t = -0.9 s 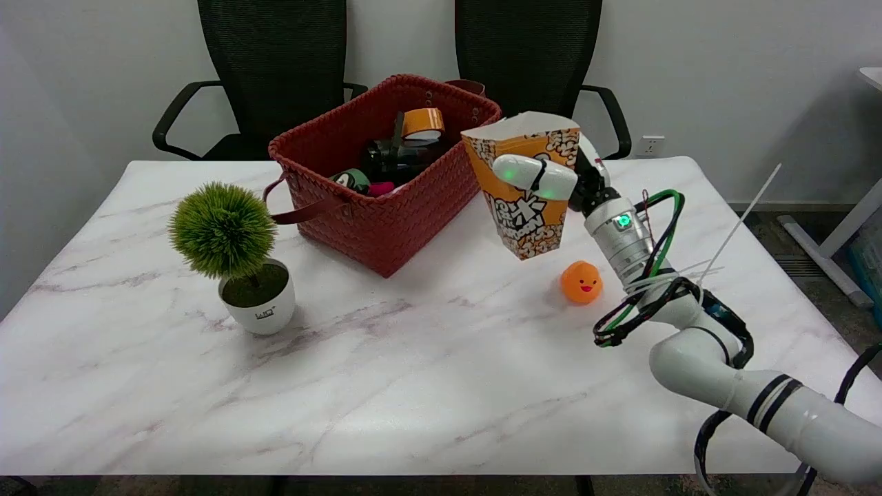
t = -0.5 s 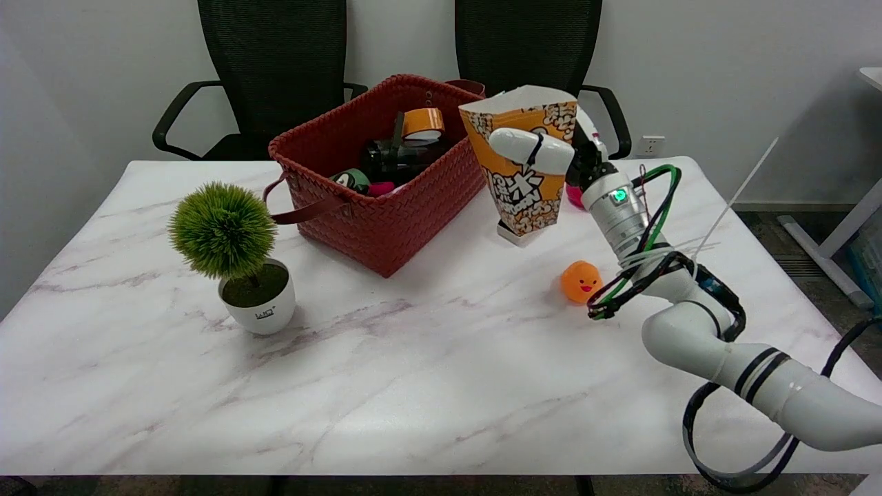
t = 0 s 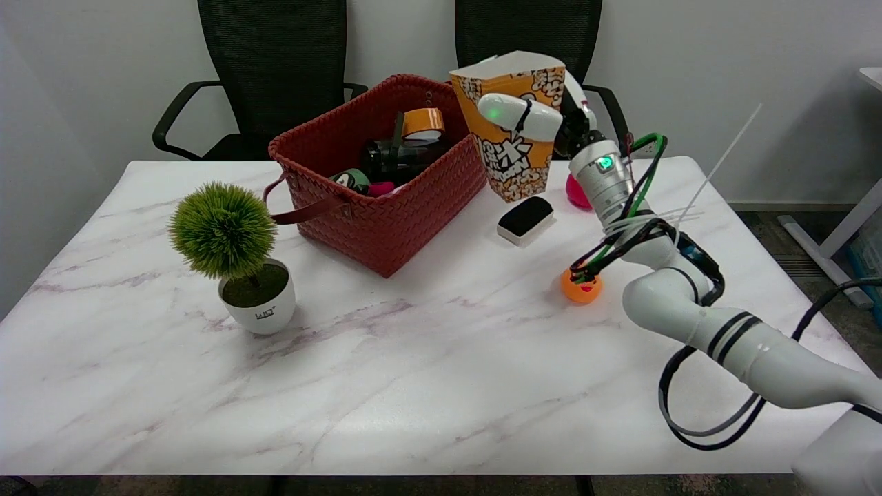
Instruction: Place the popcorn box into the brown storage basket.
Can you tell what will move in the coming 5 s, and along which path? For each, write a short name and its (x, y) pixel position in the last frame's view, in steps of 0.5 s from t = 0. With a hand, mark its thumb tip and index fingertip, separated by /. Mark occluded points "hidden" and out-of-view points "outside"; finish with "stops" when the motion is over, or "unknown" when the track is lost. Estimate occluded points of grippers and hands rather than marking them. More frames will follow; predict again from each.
orange popcorn box: (511, 124) (492, 91) (456, 79) (420, 68) (396, 75) (380, 96) (368, 113) (366, 118) (364, 123) (367, 125) (371, 128)
white five-fingered robot hand: (482, 105)/(521, 63) (462, 72)/(475, 28) (419, 61)/(439, 17) (375, 50)/(403, 7) (347, 59)/(380, 17) (327, 82)/(365, 41) (313, 102)/(354, 60) (320, 108)/(362, 58) (328, 114)/(369, 56) (338, 116)/(369, 59) (347, 117)/(368, 61)

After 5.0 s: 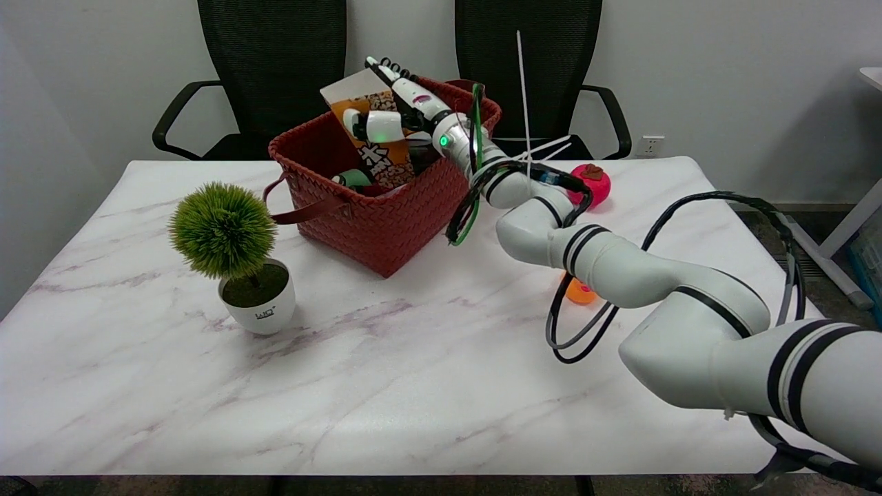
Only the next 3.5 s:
orange popcorn box: (371, 128) (378, 130) (386, 123) (371, 140) (360, 154) stops
white five-fingered robot hand: (347, 117)/(368, 61) (349, 136)/(357, 66) (360, 118)/(357, 55) (360, 150)/(365, 52) (372, 167)/(385, 46) (427, 125)/(456, 30) (481, 84)/(527, 13) (525, 51)/(584, 0)

